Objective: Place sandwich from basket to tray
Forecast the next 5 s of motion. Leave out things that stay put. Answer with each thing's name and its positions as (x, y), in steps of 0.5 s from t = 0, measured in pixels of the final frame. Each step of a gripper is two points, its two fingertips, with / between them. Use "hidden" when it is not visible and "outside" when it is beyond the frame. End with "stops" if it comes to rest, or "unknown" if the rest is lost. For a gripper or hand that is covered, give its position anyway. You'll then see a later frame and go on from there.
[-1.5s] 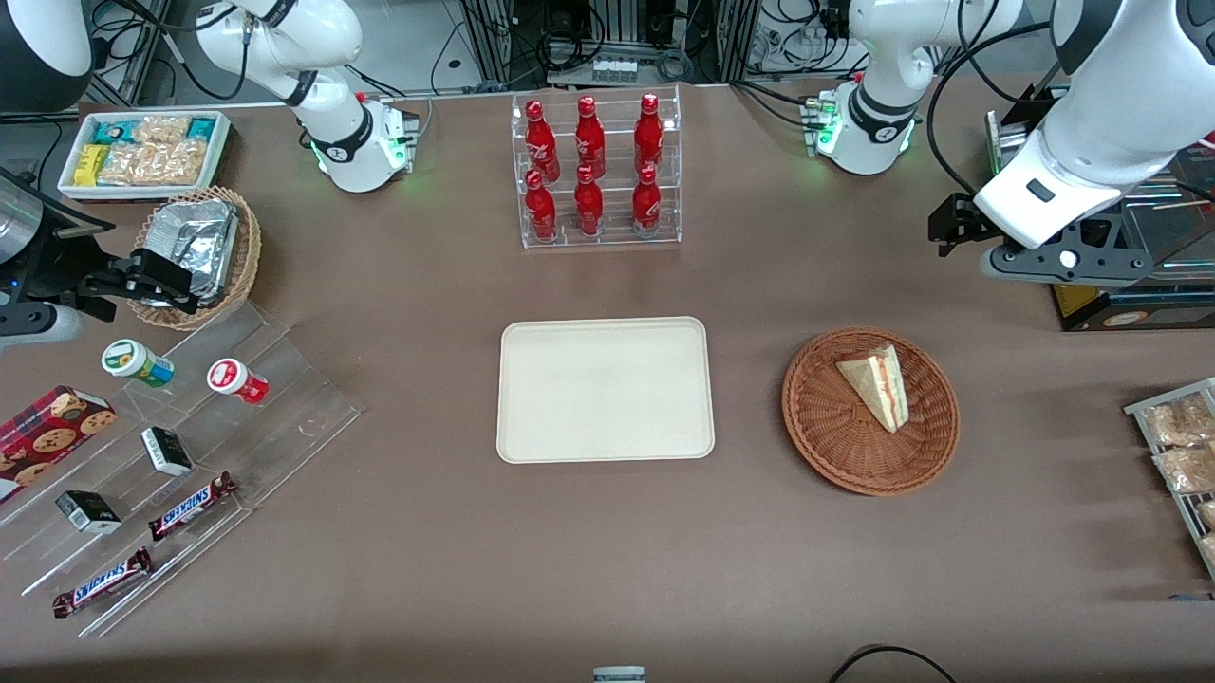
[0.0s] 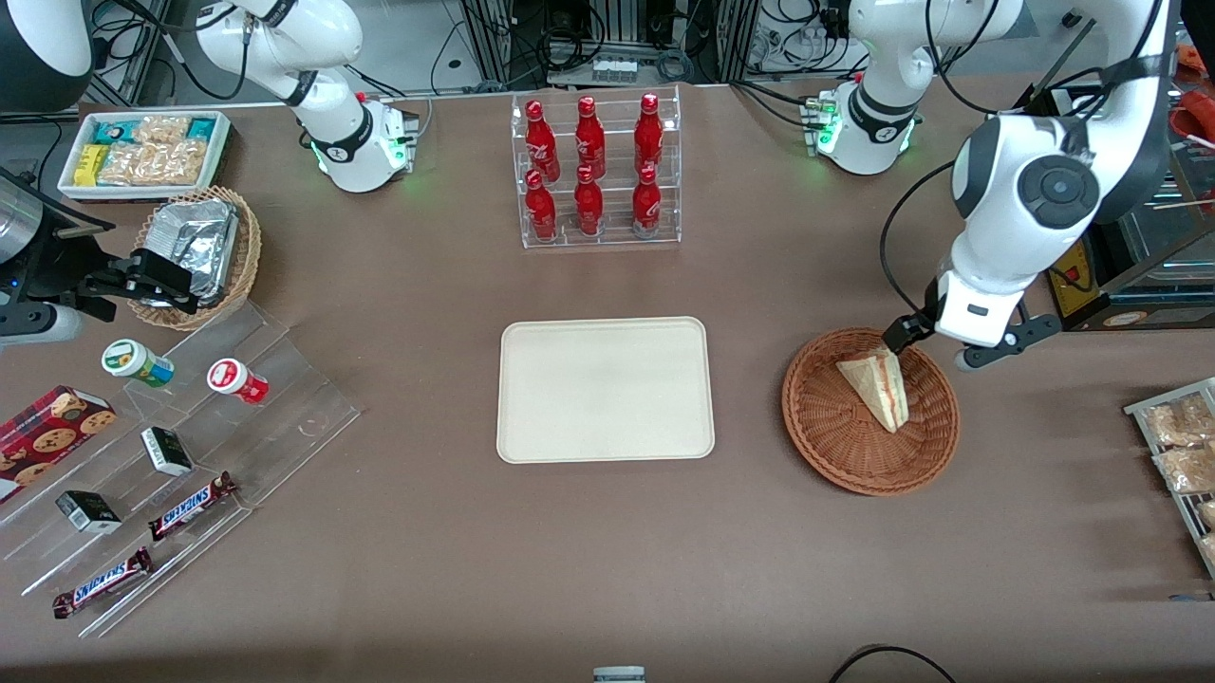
triangular sandwich: (877, 385) (877, 385) (877, 385) (877, 385) (887, 388) (880, 381) (816, 367) (728, 345) (670, 342) (640, 356) (638, 378)
gripper: (896, 349)/(947, 326) (875, 375)/(920, 350) (862, 377)/(904, 352) (864, 374)/(891, 358) (877, 369)/(887, 363) (890, 350)/(898, 346) (815, 335)/(824, 334) (713, 305)/(721, 303) (667, 304)/(675, 303) (640, 322)/(648, 322) (637, 350)/(645, 349)

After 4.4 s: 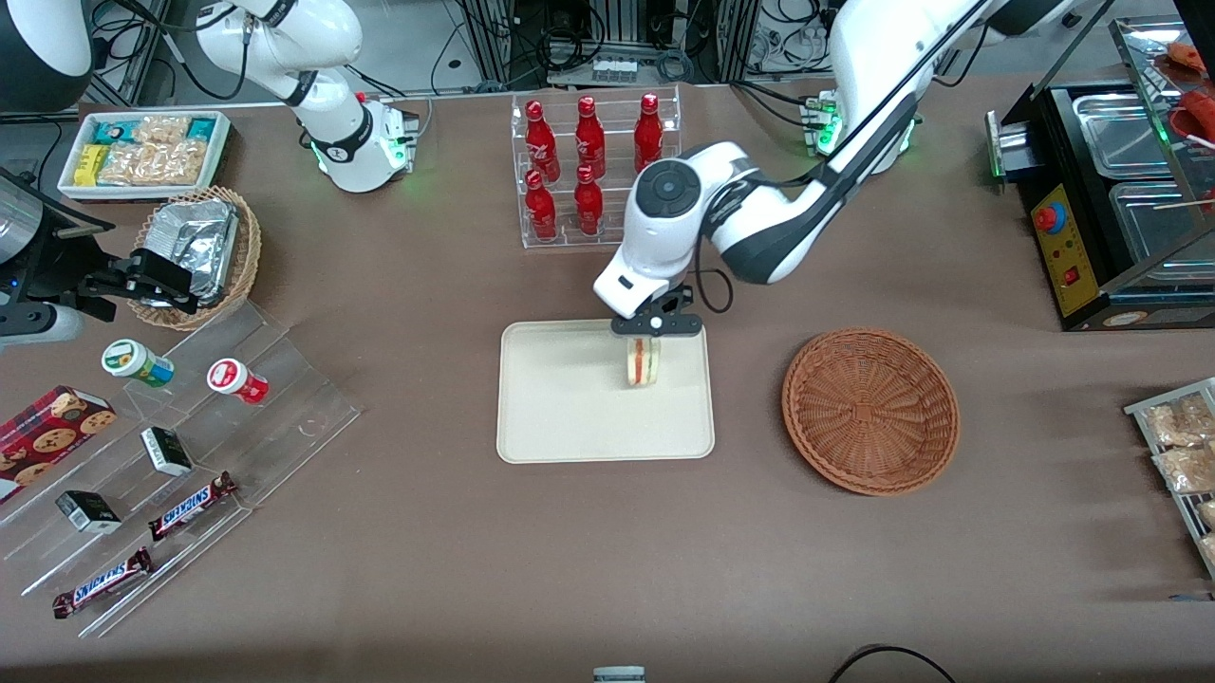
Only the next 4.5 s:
triangular sandwich: (640, 353) (638, 377) (641, 381) stops
gripper: (641, 318)/(649, 318) (636, 348)/(644, 348) (641, 353)/(649, 353) (645, 360)/(654, 360) (624, 367)/(668, 363) (629, 373)/(682, 365) (638, 370)/(696, 356) (667, 363)/(730, 343) (804, 317)/(879, 311) (890, 266)/(971, 262)

